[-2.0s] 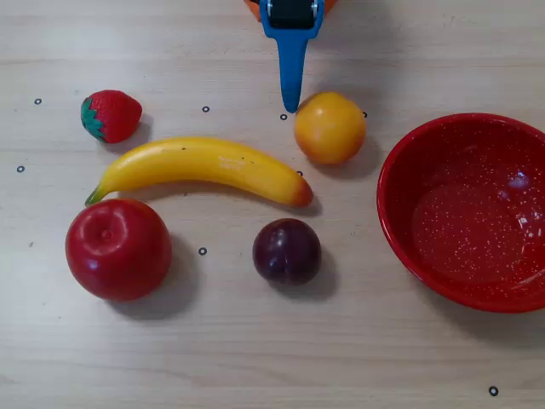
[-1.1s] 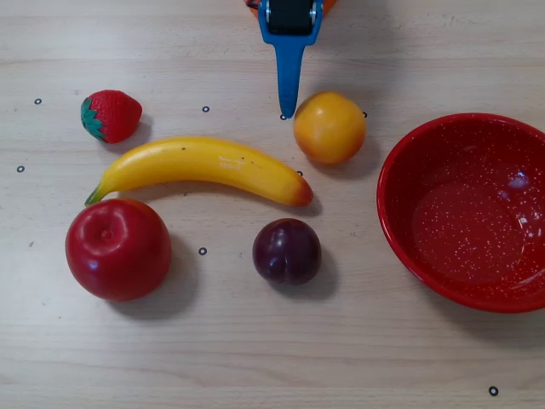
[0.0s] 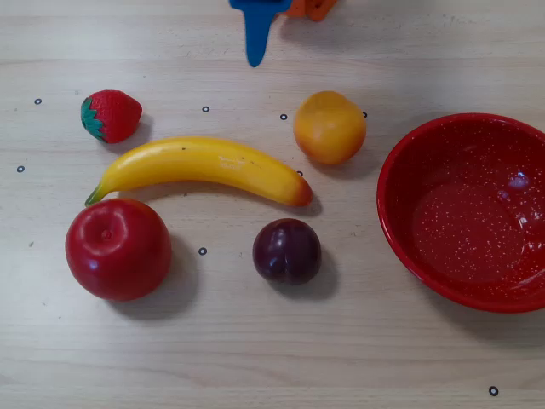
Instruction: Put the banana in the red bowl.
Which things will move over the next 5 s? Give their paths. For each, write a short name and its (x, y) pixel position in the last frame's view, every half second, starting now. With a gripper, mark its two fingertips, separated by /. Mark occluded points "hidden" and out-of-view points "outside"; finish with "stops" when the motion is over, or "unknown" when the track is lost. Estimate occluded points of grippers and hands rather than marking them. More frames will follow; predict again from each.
yellow banana: (201, 166) (201, 166) (201, 166) (201, 166) (201, 166) (201, 166) (203, 165) (204, 163) (198, 158) (179, 145) (160, 132)
red apple: (118, 249) (118, 249) (118, 249) (118, 249) (118, 249) (119, 250) (122, 254) (124, 258) stops
blue gripper: (255, 66)/(255, 61) (222, 72)/(223, 66) (209, 141)/(202, 88) (211, 189)/(200, 109) (214, 218)/(200, 127) (211, 230)/(198, 138) (209, 215)/(198, 139) (207, 201)/(198, 141) (198, 188)/(192, 136) (180, 177)/(176, 121) (162, 166)/(160, 107)

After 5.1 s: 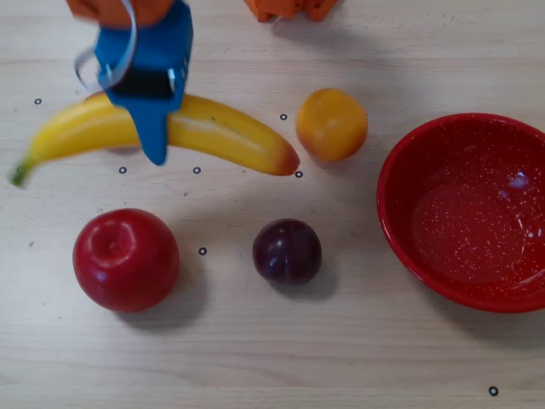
yellow banana: (157, 130) (318, 139) (479, 149) (489, 158) (497, 187) stops
blue gripper: (158, 164)/(157, 104) (326, 174)/(301, 117) (493, 184)/(446, 130) (510, 189)/(458, 149) (505, 178)/(458, 158) (419, 145)/(409, 140) (331, 136)/(329, 130) (313, 128)/(312, 122) (295, 120)/(295, 114) (285, 114)/(285, 108) (284, 112)/(284, 107)

